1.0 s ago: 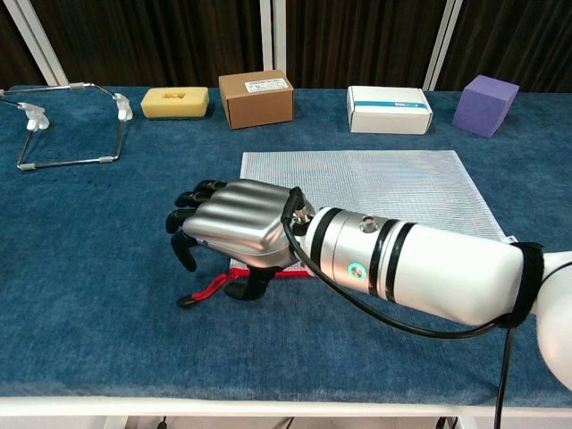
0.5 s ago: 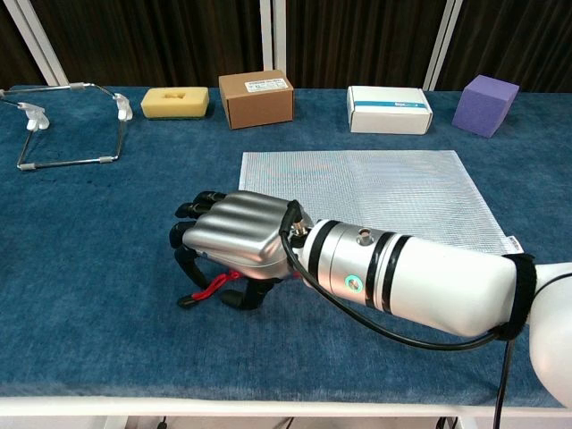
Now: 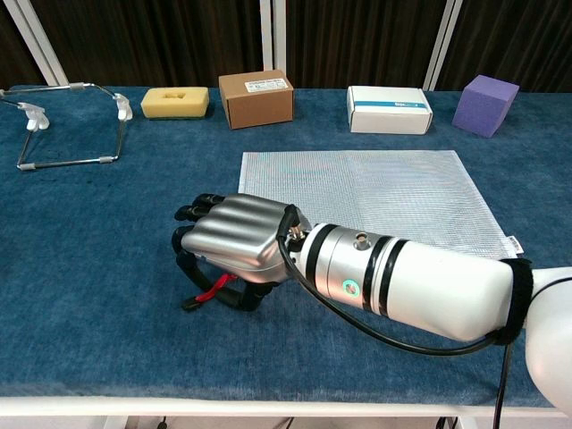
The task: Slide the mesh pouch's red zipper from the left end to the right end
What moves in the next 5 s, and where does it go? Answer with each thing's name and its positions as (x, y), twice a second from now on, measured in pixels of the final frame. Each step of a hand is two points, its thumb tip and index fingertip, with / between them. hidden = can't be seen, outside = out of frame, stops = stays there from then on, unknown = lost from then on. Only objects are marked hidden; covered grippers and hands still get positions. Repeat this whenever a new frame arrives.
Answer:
mesh pouch with red zipper: (364, 214) (364, 214) (365, 213) (383, 204) (398, 195) (396, 193) (404, 192) (396, 199) (385, 206) (376, 206) (353, 200)
left robot hand: outside outside outside outside (121, 177)/(153, 136) (198, 179)/(220, 142) (231, 174)/(242, 143) (245, 176)/(250, 149) (248, 181)/(249, 154) (244, 176)/(243, 151) (230, 158)/(230, 135)
right robot hand: (215, 292)/(210, 290) (212, 292)/(207, 290) (222, 256)/(217, 254) (253, 181)/(248, 179) (258, 125)/(253, 122) (242, 110)/(237, 107) (231, 105)/(225, 101) (229, 103)/(223, 100) (231, 104)/(225, 102) (241, 108)/(234, 104) (271, 115)/(265, 111)

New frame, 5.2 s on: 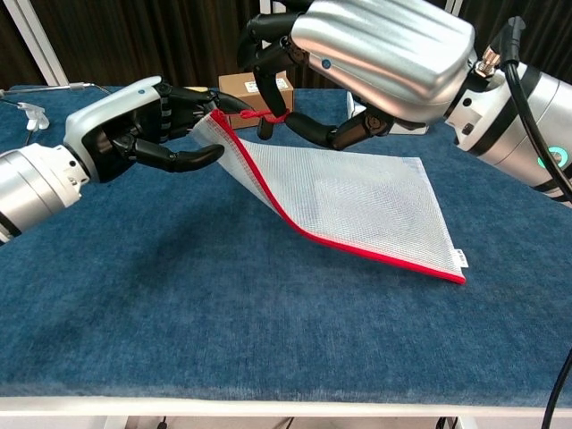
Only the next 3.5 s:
mesh pouch with red zipper: (341, 198) (353, 177) (337, 161) (312, 150) (301, 150) (299, 154) (292, 194) (292, 194)
left robot hand: (223, 149)/(223, 127) (226, 132)/(228, 111) (206, 109)/(208, 93) (180, 106)/(183, 90) (169, 112)/(172, 94) (167, 117)/(170, 97) (164, 148)/(185, 103) outside
right robot hand: (288, 118)/(282, 114) (276, 130)/(269, 125) (297, 142)/(290, 138) (367, 174)/(360, 170) (443, 202)/(433, 196) (510, 219)/(494, 209) (559, 221)/(563, 130) outside

